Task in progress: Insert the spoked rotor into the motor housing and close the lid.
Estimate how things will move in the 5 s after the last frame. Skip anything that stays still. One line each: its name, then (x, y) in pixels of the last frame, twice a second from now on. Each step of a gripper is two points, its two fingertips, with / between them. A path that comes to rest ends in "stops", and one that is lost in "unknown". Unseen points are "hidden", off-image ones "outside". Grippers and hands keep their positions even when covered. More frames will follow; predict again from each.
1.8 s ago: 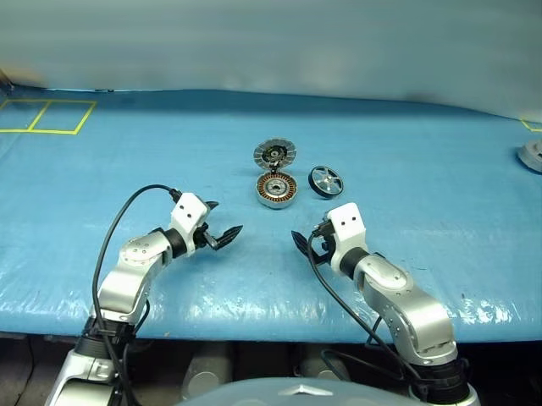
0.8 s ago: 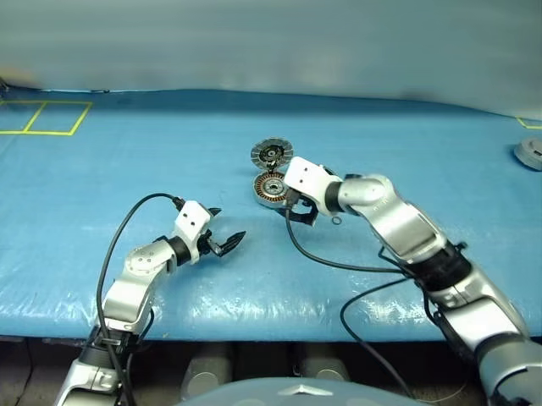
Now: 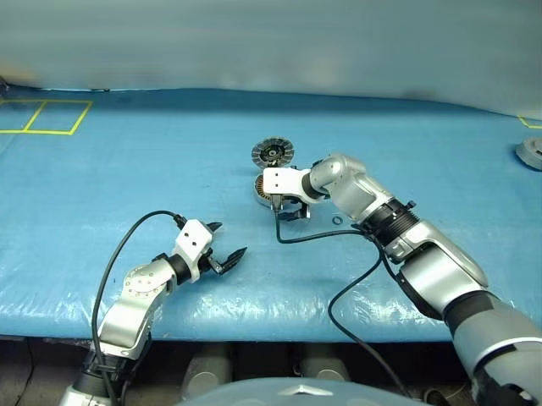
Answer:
round motor housing with copper coils: (276, 189) (276, 191) (273, 209) (268, 230) (266, 235) stops
round motor lid: (274, 154) (274, 156) (277, 174) (275, 199) (271, 198) stops
small dark ring washer: (337, 221) (337, 221) hidden (337, 221) (337, 221) hidden hidden hidden (303, 234) (275, 230) (266, 232)
left gripper: (223, 223)/(247, 248) (222, 223)/(247, 246) (221, 222)/(246, 246) (220, 223)/(245, 247) (221, 222)/(246, 246) (229, 229)/(252, 258) (232, 234)/(254, 264) (232, 234)/(255, 264) (232, 235)/(255, 264) (232, 238)/(255, 268) (231, 239)/(254, 269)
right gripper: (274, 212)/(275, 178) (271, 209)/(273, 182) (266, 227)/(273, 200) (257, 252)/(269, 221) (247, 256)/(270, 224) (289, 235)/(318, 219) (310, 225)/(335, 218) (304, 231)/(320, 225) (298, 237)/(306, 231) (271, 233)/(279, 226) (263, 235)/(270, 228)

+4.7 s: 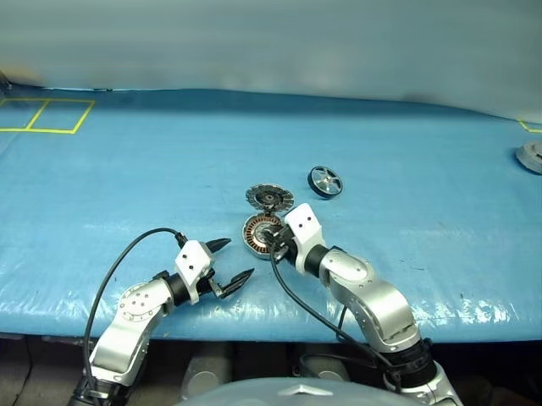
right gripper: (263, 234)/(270, 228) (261, 235)/(270, 228) (258, 235)/(270, 225) (261, 228)/(270, 222) (259, 235)/(268, 226) (258, 236)/(268, 227) (258, 237)/(268, 227) (258, 236)/(267, 227) (266, 229)/(275, 219) (287, 211)/(297, 201) (308, 193)/(318, 182)

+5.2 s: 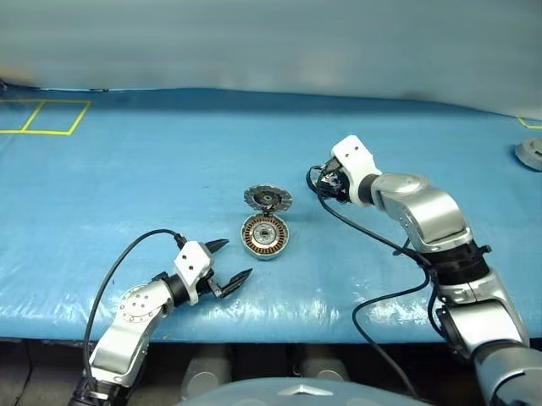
spoked rotor: (324, 182) (323, 182) (322, 182) (321, 182) (320, 182) (318, 188) (323, 205) (326, 239) (324, 237) (327, 239) (326, 241)
right gripper: (317, 186)/(327, 175) (317, 188)/(326, 175) (318, 188)/(326, 177) (318, 188)/(326, 178) (318, 185)/(323, 179) (316, 191)/(321, 186) (323, 209)/(327, 202) (328, 243)/(332, 237) (327, 243)/(331, 235) stops

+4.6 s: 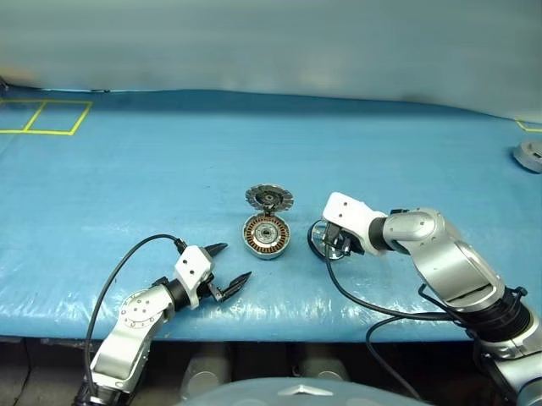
spoked rotor: (328, 240) (326, 241) (327, 241) (329, 240) (309, 246) (272, 238) (267, 230) (272, 230) (276, 232) (271, 233) (268, 233)
right gripper: (325, 243)/(331, 233) (324, 245)/(331, 232) (326, 245)/(332, 234) (329, 245)/(332, 237) (310, 255)/(312, 244) (273, 250)/(275, 237) (267, 239)/(269, 229) (272, 239)/(275, 229) (275, 241)/(278, 231) (271, 248)/(278, 225) (269, 247)/(281, 219)

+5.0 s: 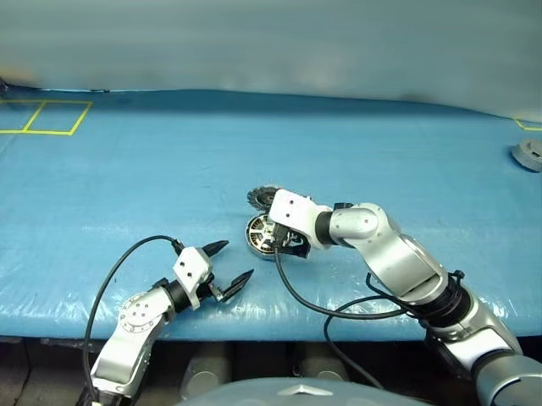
round motor lid: (271, 198) (270, 198) (269, 198) (268, 198) (268, 198) (268, 198) (268, 198) (268, 211) (266, 226) stops
right gripper: (269, 247)/(281, 219) (267, 239)/(276, 223) (265, 233)/(272, 226) (265, 230)/(270, 225) (270, 224)/(274, 219) (284, 200)/(288, 195) (298, 176)/(301, 171) (274, 193)/(276, 189) (256, 227)/(258, 223) (248, 233)/(250, 229) (246, 232)/(248, 229)

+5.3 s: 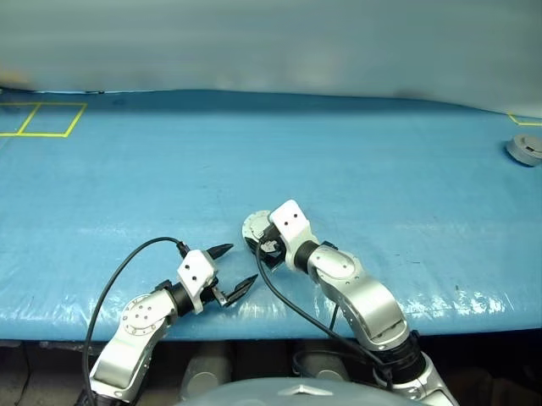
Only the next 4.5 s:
round motor housing with copper coils: (266, 236) (265, 235) (262, 233) (262, 233) (262, 233) (262, 233) (263, 232) (260, 230) (256, 226) (256, 226)
round motor lid: (266, 229) (265, 231) (262, 229) (262, 229) (262, 229) (262, 229) (263, 228) (260, 226) (256, 222) (256, 222)
right gripper: (245, 239)/(247, 237) (250, 235)/(252, 233) (246, 233)/(248, 231) (246, 234)/(248, 232) (247, 235)/(249, 233) (248, 236)/(249, 234) (249, 237)/(251, 234) (247, 234)/(253, 223) (244, 230)/(257, 206) (244, 231)/(255, 206)

